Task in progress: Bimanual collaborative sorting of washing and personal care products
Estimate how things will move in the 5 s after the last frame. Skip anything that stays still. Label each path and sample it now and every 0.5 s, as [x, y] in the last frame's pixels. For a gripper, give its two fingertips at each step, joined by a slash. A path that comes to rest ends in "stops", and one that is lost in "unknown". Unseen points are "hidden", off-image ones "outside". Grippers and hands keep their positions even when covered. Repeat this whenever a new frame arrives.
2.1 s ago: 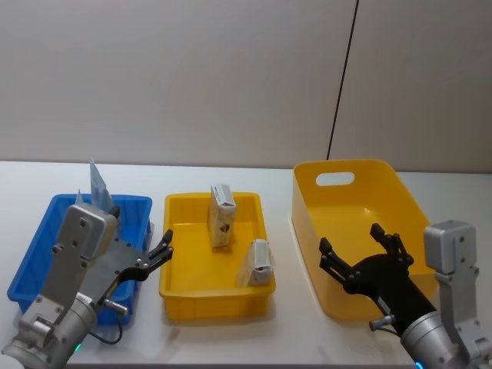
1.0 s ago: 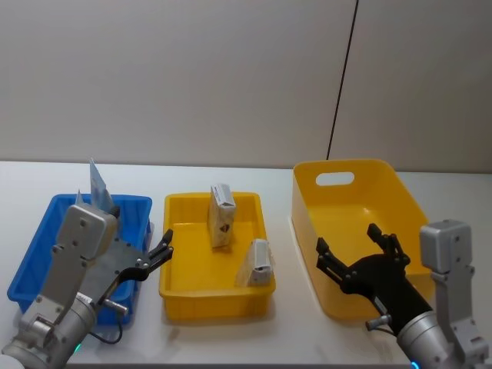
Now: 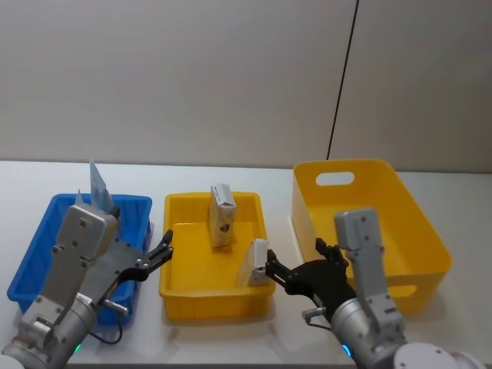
white and beige soap box: [255, 266] [255, 266] [255, 266] [254, 266] [251, 265] [249, 259] [248, 244] [248, 229] [272, 206] [312, 177] [337, 179]
robot's right gripper: [268, 253]/[315, 240] [249, 255]/[295, 243] [236, 257]/[280, 246] [227, 259]/[270, 248] [218, 260]/[261, 249] [226, 262]/[253, 255] [234, 258]/[250, 254] [233, 235]/[249, 230] [247, 194]/[265, 189] [302, 163]/[321, 159] [328, 174]/[346, 170]

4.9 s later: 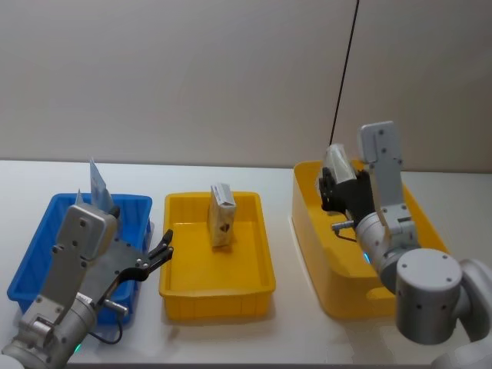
white and beige soap box: [336, 174] [341, 199] [327, 245] stops
robot's left gripper: [119, 209]/[169, 234] [119, 209]/[169, 234] [119, 209]/[169, 234] [119, 209]/[168, 234] [101, 206]/[152, 229] [74, 209]/[126, 227] [48, 217]/[101, 228] [48, 221]/[98, 230] [56, 225]/[104, 233] [63, 225]/[103, 232] [79, 223]/[97, 227]
robot's right gripper: [326, 169]/[345, 165] [331, 191]/[348, 187] [323, 200]/[358, 191] [308, 196]/[353, 184] [302, 192]/[346, 179] stops

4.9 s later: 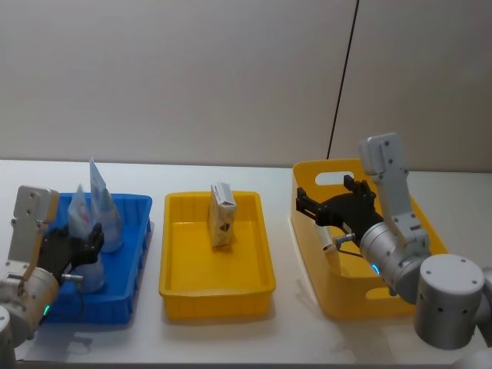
light blue tube with red logo: [86, 243] [85, 236] [86, 218] [125, 195] [165, 173] [200, 154] [216, 150] [232, 145] [236, 144] stops
robot's left gripper: [75, 224]/[98, 228] [81, 217]/[93, 220] [73, 196]/[84, 199] [87, 171]/[99, 175] [147, 149]/[158, 154] [207, 129]/[218, 136] [230, 122]/[241, 129] [237, 120]/[248, 127] stops
robot's right gripper: [299, 190]/[344, 177] [299, 190]/[344, 177] [299, 190]/[344, 177] [299, 190]/[344, 177] [299, 190]/[344, 177] [299, 190]/[344, 177] [296, 192]/[341, 178] [280, 201]/[322, 181] [254, 213]/[292, 184] [233, 209]/[269, 177] [216, 198]/[252, 164]

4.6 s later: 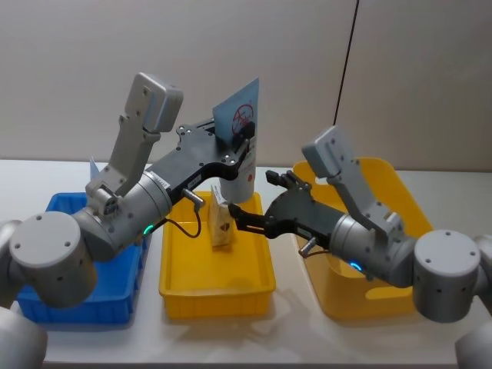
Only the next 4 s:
light blue tube with red logo: [238, 143] [238, 143] [238, 144] [236, 142] [239, 132] [271, 125] [310, 128] [347, 147] [363, 174]
robot's left gripper: [240, 119]/[250, 126] [240, 119]/[250, 126] [240, 119]/[250, 126] [239, 118]/[252, 127] [230, 111]/[264, 133] [224, 108]/[269, 138] stops
robot's right gripper: [230, 208]/[266, 175] [213, 197]/[249, 162] [205, 182]/[234, 154] [209, 171]/[229, 154] [225, 161]/[238, 151] [260, 146]/[270, 140] [302, 143]/[312, 140] [341, 160]/[351, 158] [352, 186]/[374, 181]

